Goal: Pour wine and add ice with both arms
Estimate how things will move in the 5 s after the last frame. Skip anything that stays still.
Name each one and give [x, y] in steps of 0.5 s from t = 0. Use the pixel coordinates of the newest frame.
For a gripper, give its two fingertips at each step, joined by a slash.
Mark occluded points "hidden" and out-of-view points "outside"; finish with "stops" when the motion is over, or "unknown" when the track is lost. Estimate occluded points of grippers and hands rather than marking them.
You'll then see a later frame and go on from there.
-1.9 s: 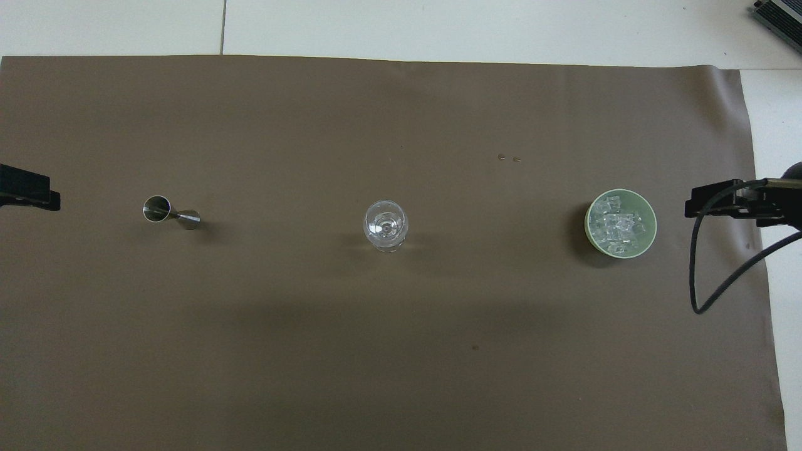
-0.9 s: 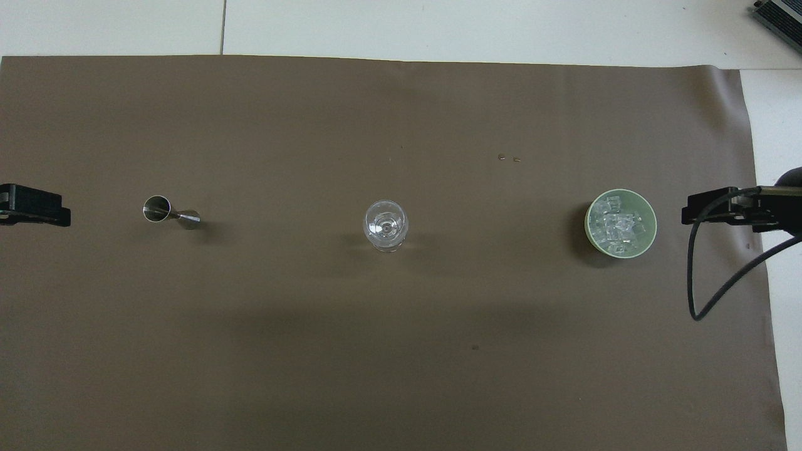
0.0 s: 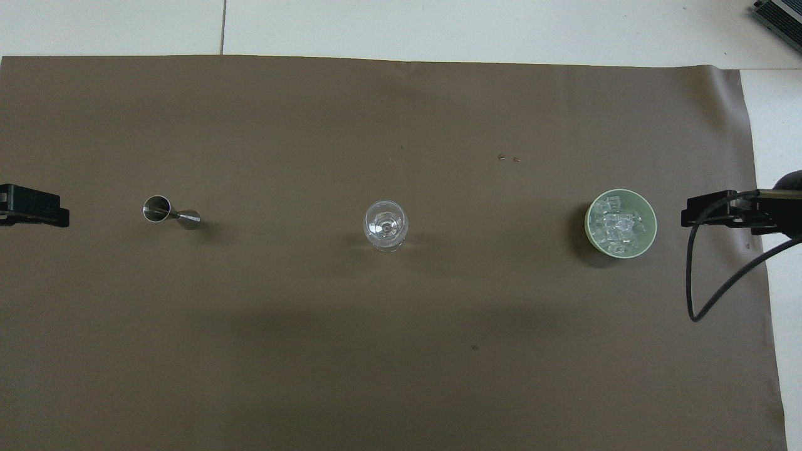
clear ice cube: [623, 224] [623, 224] [623, 224] [623, 224] [623, 224] [623, 224] [623, 224] [622, 224] [634, 212] [596, 199] [518, 193]
robot's right gripper: [752, 226]/[686, 218] [733, 211]/[671, 203] [667, 199]/[615, 197] [646, 218]/[599, 217] [642, 221]/[606, 222] [639, 219]/[611, 219] [632, 219]/[616, 219] [628, 221]/[618, 221] [642, 209]/[631, 209] [610, 194]/[598, 192] [530, 187]/[518, 182]

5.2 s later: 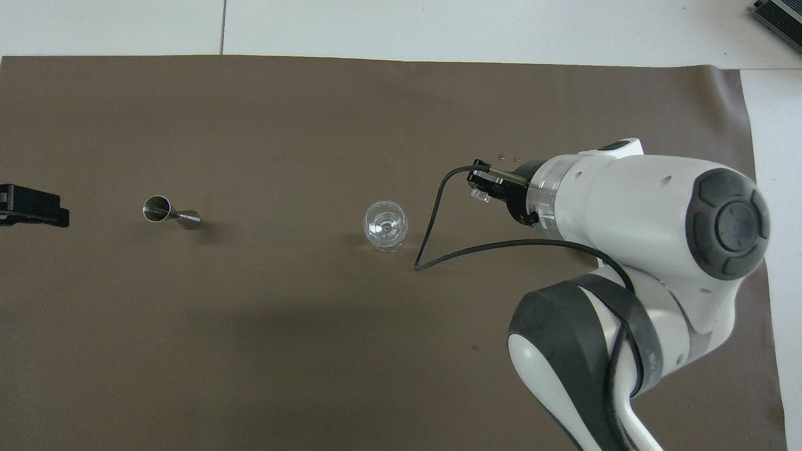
clear ice cube: [481, 193] [401, 204] [385, 207] [383, 210] [382, 215] [381, 219] [385, 225] stops
robot's right gripper: [490, 186]/[478, 181] [412, 195]/[401, 189] [397, 195]/[385, 189] [396, 200]/[385, 194] [395, 206]/[383, 200] [400, 212]/[374, 199] [417, 208]/[370, 184] [506, 181]/[453, 160] [628, 181]/[569, 164] [715, 198]/[650, 181] [741, 205]/[672, 192]

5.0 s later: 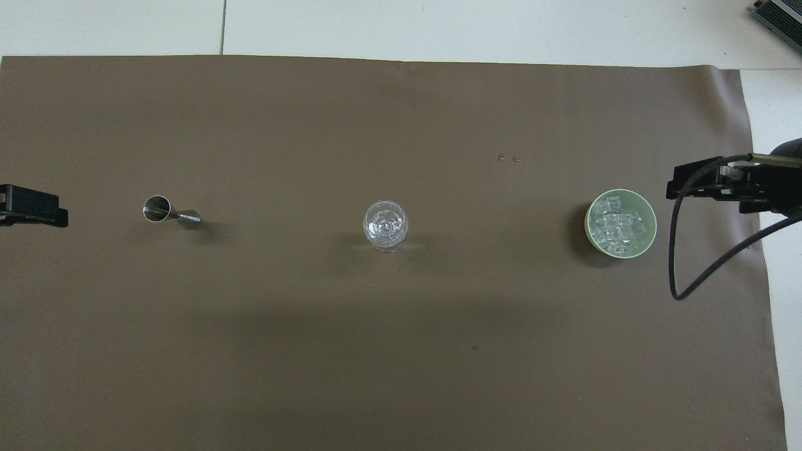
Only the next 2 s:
robot's right gripper: [741, 204]/[673, 191] [747, 219]/[677, 209] [745, 224]/[675, 214] [747, 224]/[677, 214] [756, 223]/[686, 215]

